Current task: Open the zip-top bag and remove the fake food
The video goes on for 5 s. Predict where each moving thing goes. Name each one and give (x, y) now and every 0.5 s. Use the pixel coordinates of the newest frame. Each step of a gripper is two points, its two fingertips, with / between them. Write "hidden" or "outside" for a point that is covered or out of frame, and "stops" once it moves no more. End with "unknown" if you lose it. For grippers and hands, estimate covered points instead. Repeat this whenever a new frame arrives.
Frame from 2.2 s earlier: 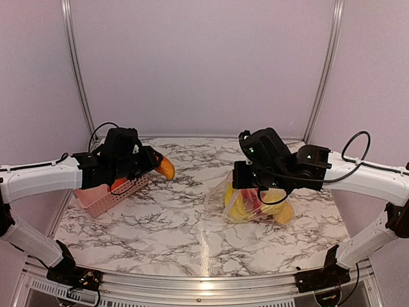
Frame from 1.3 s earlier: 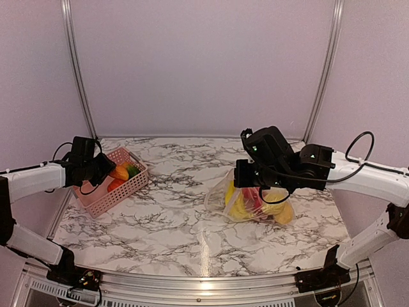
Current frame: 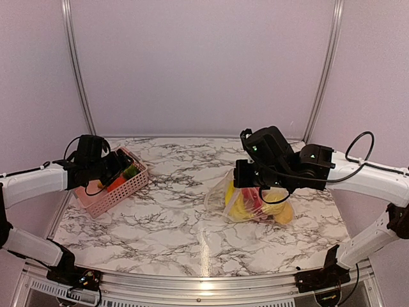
yellow lemon: (273, 203) (273, 203) (273, 203) (272, 203) (272, 203) (271, 203) (270, 203) (265, 205) (260, 209) (257, 210) (252, 209)
robot's left gripper: (119, 173)/(133, 160) (171, 182)/(187, 172) (209, 191)/(226, 183) (220, 201)/(235, 195) (225, 206)/(238, 200) (224, 209)/(238, 204) stops
robot's right gripper: (234, 173)/(234, 173) (234, 173)/(234, 173) (234, 173)/(234, 173) (233, 174)/(233, 174) (225, 175)/(231, 175) (255, 172)/(267, 174) (284, 193)/(288, 194) (280, 200)/(281, 200) (274, 199)/(278, 200) (273, 212)/(275, 212) (263, 210)/(269, 210)

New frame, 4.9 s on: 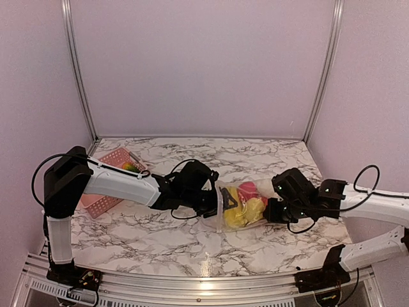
yellow lemon: (254, 210) (243, 203) (242, 203) (240, 203) (237, 202) (234, 201) (225, 201) (215, 201) (210, 204) (207, 207) (202, 211)
yellow banana bunch: (234, 207) (233, 209) (234, 209) (233, 210) (231, 209) (231, 209) (229, 208) (227, 208) stops
robot's left gripper: (224, 211)/(237, 205) (224, 211)/(237, 205) (231, 206)/(244, 200) (232, 208)/(247, 202) (230, 209)/(247, 203) (230, 207)/(245, 202) (220, 206)/(235, 201) (211, 206)/(226, 203) (207, 210)/(222, 207) (205, 215)/(220, 213) (197, 219)/(213, 217)
robot's right gripper: (264, 214)/(268, 214) (257, 201)/(263, 202) (256, 198)/(259, 198) (253, 203)/(256, 203) (248, 203)/(255, 204) (248, 203)/(254, 203) (251, 199)/(257, 199) (253, 199)/(259, 199) (252, 196)/(258, 197) (250, 195)/(257, 196) (248, 192)/(256, 192)

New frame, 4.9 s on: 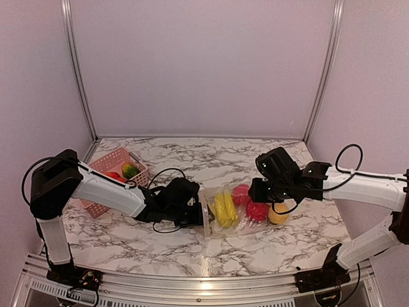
yellow lemon: (203, 212) (191, 207) (164, 187) (124, 165) (112, 168) stops
robot's left gripper: (198, 220)/(214, 218) (186, 212)/(202, 209) (156, 195)/(172, 189) (111, 172)/(124, 162) (103, 176)/(117, 164) (101, 172)/(119, 157) (125, 187)/(144, 175) (172, 211)/(188, 204) (204, 217)/(216, 213) (213, 221)/(225, 216) (215, 222)/(228, 217)
robot's right gripper: (249, 193)/(256, 193) (248, 189)/(255, 189) (248, 188)/(256, 188) (250, 185)/(258, 186) (251, 184)/(258, 185) (252, 183)/(260, 184) (252, 184)/(260, 184) (252, 185)/(259, 186) (245, 203)/(250, 203) (239, 219)/(243, 218) (234, 221)/(240, 220)

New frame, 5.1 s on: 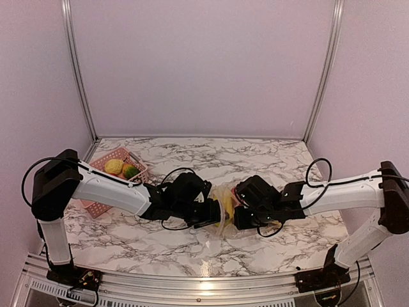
yellow banana bunch: (224, 207) (221, 206) (220, 206) (219, 206) (220, 205) (218, 203) (217, 201) (217, 201) (216, 201) (215, 205) (215, 207)
robot's left gripper: (215, 221)/(229, 217) (210, 220)/(226, 216) (209, 213)/(224, 211) (212, 217)/(230, 217) (210, 217)/(227, 218) (199, 212)/(213, 213) (193, 207)/(206, 208) (194, 207)/(207, 206) (192, 209)/(204, 208) (186, 211)/(194, 211) (189, 206)/(192, 206)
robot's right gripper: (233, 221)/(239, 221) (227, 220)/(239, 219) (238, 212)/(247, 211) (243, 211)/(252, 210) stops

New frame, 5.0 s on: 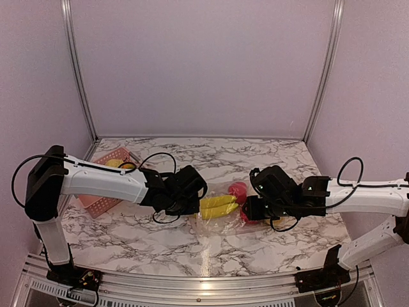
yellow banana bunch: (215, 207) (206, 196) (187, 192) (146, 173) (106, 172) (93, 174) (90, 176) (93, 185) (93, 190) stops
robot's left gripper: (189, 206)/(192, 206) (179, 193)/(182, 193) (159, 189)/(162, 189) (119, 175)/(122, 174) (78, 175)/(81, 174) (77, 187)/(79, 185) (76, 195)/(77, 192) (77, 201)/(79, 188) (81, 189)/(93, 167) (127, 191)/(147, 177) (171, 208)/(192, 200)
robot's right gripper: (243, 209)/(251, 208) (243, 208)/(251, 208) (242, 208)/(250, 207) (241, 207)/(250, 206) (240, 207)/(248, 206) (239, 206)/(247, 205) (239, 206)/(247, 205) (240, 206)/(248, 205) (240, 205)/(249, 204) (247, 199)/(258, 199) (250, 199)/(259, 199)

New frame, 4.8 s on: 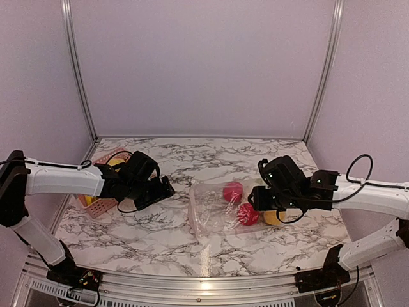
red apple: (247, 215) (247, 215) (248, 215) (247, 214) (239, 211) (239, 212) (239, 212) (238, 212) (237, 212) (234, 212) (232, 212)
robot's left gripper: (152, 201)/(174, 192) (188, 212)/(205, 206) (203, 215)/(216, 210) (212, 215)/(220, 211) (213, 217)/(223, 213) (213, 217)/(224, 213) (214, 216)/(225, 211) (216, 214)/(228, 210) (216, 214)/(229, 210) (216, 214)/(229, 210) (213, 211)/(229, 207)
robot's right gripper: (249, 198)/(259, 198) (252, 204)/(260, 204) (254, 212)/(260, 212) (258, 209)/(263, 209) (255, 213)/(262, 213) (250, 200)/(259, 201) (246, 204)/(251, 204) (243, 202)/(247, 202) (253, 206)/(254, 206) (244, 211)/(252, 212) (243, 209)/(254, 210)

